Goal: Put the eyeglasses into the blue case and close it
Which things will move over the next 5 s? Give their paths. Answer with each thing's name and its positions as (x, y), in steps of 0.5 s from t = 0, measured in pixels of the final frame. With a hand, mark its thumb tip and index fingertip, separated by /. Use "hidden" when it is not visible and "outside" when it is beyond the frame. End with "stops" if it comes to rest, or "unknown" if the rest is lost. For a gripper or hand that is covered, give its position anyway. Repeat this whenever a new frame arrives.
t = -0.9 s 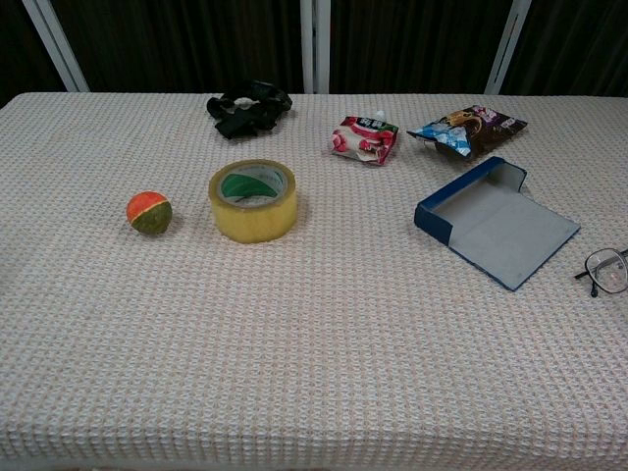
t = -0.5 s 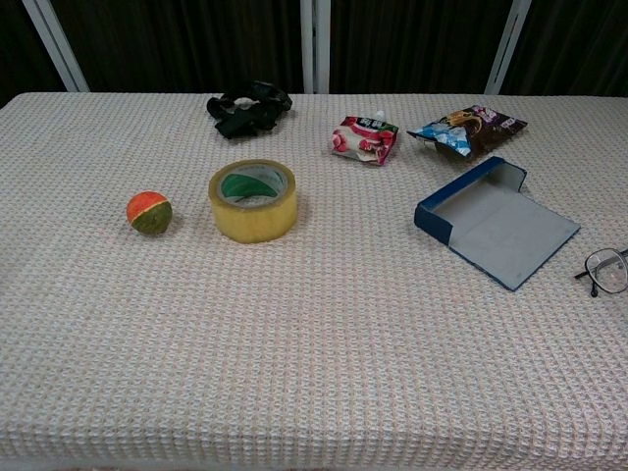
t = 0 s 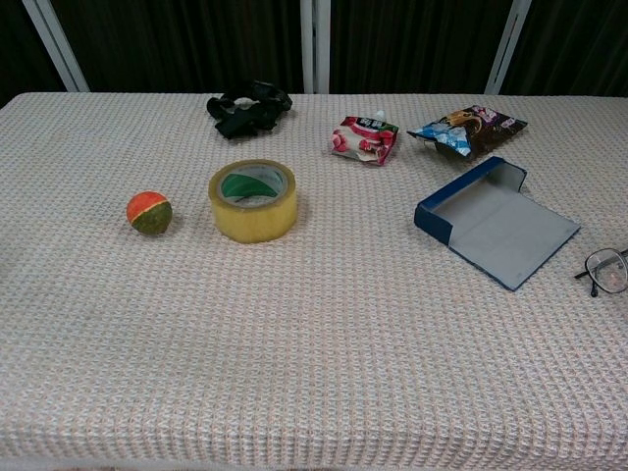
eyeglasses: (622, 263) (622, 263) (622, 263) (619, 261) (617, 257) (612, 249) (548, 225) (496, 209) (486, 208) (482, 207) (481, 207)
robot hand: outside (626, 226)/(585, 182) (626, 240)/(579, 211) (624, 253)/(591, 231) (616, 251)/(607, 242) (612, 243)/(609, 239) (552, 220)/(550, 215) (500, 204)/(497, 199) (488, 204)/(481, 195) (493, 201)/(465, 176) (538, 225)/(484, 168)

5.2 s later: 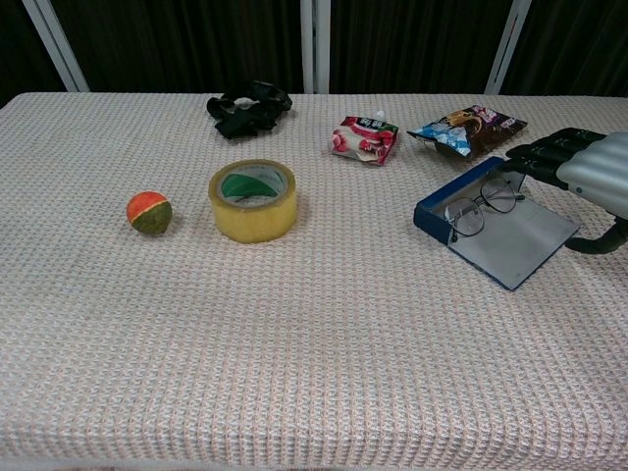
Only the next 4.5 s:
eyeglasses: (481, 207) (476, 205) (459, 197) (444, 190) (466, 202) (479, 218) (478, 232) (457, 230) (438, 228) hidden
blue glasses case: (494, 222) (488, 219) (468, 208) (449, 195) (471, 205) (487, 219) (487, 231) (460, 225) (438, 223) (434, 225)
robot hand: (566, 242)/(500, 168) (555, 253)/(492, 179) (526, 235)/(473, 172) (502, 218)/(473, 187) (525, 214)/(513, 208) (538, 208)/(529, 206) (534, 204)/(523, 207) (498, 186)/(489, 188) (467, 185)/(452, 189) (458, 176)/(432, 90)

